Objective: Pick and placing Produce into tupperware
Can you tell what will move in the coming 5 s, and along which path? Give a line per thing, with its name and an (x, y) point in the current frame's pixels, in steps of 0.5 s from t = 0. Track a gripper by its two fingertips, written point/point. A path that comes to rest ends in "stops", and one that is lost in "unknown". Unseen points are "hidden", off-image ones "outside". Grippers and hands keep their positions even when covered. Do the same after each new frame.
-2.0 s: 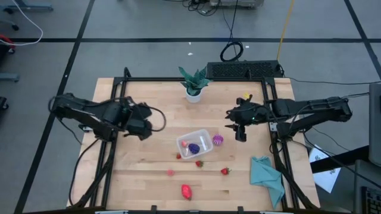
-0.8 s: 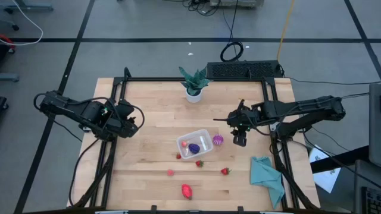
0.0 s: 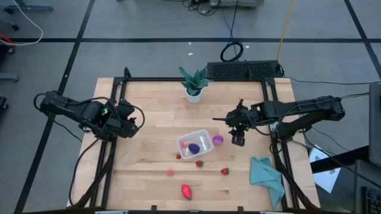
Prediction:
robot's right gripper: (229, 132)/(230, 126) (228, 134)/(230, 124) (225, 140)/(228, 128) (221, 142)/(222, 130) (218, 142)/(219, 130) (217, 141)/(218, 129) (216, 140)/(219, 128) (220, 140)/(223, 129) (217, 142)/(220, 132) (216, 144)/(218, 134) (216, 146)/(218, 135)

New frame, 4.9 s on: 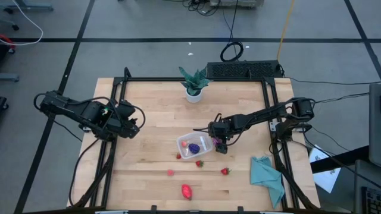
purple striped toy onion: (218, 140) (218, 140) (218, 140) (218, 139) (218, 137) (217, 135) (213, 134) (206, 132) (204, 135) (202, 138) (199, 140)
robot's right gripper: (217, 146)/(219, 135) (214, 144)/(216, 134) (215, 144)/(216, 134) (215, 143)/(217, 135) (216, 142)/(218, 134) (213, 140)/(216, 131) (209, 139)/(211, 130) (201, 137)/(203, 128) (196, 141)/(197, 131) (196, 144)/(197, 134) (198, 145)/(199, 135)

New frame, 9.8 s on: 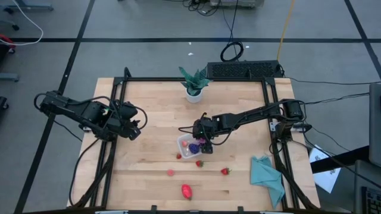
robot's left gripper: (135, 115)/(140, 121) (135, 115)/(140, 121) (136, 115)/(140, 121) (136, 117)/(140, 123) (142, 125)/(145, 132) (144, 131)/(147, 138) stops
robot's right gripper: (198, 145)/(198, 134) (198, 146)/(198, 134) (196, 150)/(195, 138) (198, 151)/(197, 139) (197, 148)/(196, 137) (216, 151)/(217, 140) (224, 161)/(227, 151) (223, 164)/(227, 155) (227, 176)/(231, 166) (228, 180)/(231, 170) (222, 182)/(224, 171)

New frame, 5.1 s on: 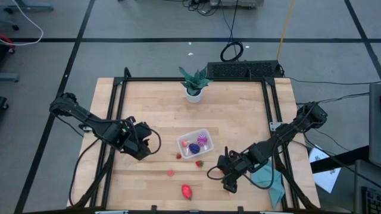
robot's right gripper: (221, 182)/(223, 172) (223, 177)/(227, 166) (230, 174)/(234, 164) (226, 178)/(228, 167) (223, 179)/(224, 167) (224, 172)/(227, 162) stops

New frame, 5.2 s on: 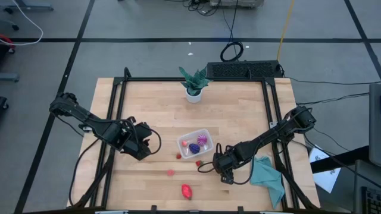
robot's right gripper: (223, 174)/(225, 164) (223, 174)/(225, 164) (224, 174)/(226, 165) (223, 174)/(225, 165) (224, 176)/(226, 166) (224, 176)/(226, 166) (224, 174)/(226, 167) (225, 174)/(226, 168) (224, 173)/(225, 168) (217, 166)/(218, 160) (205, 149)/(206, 144)

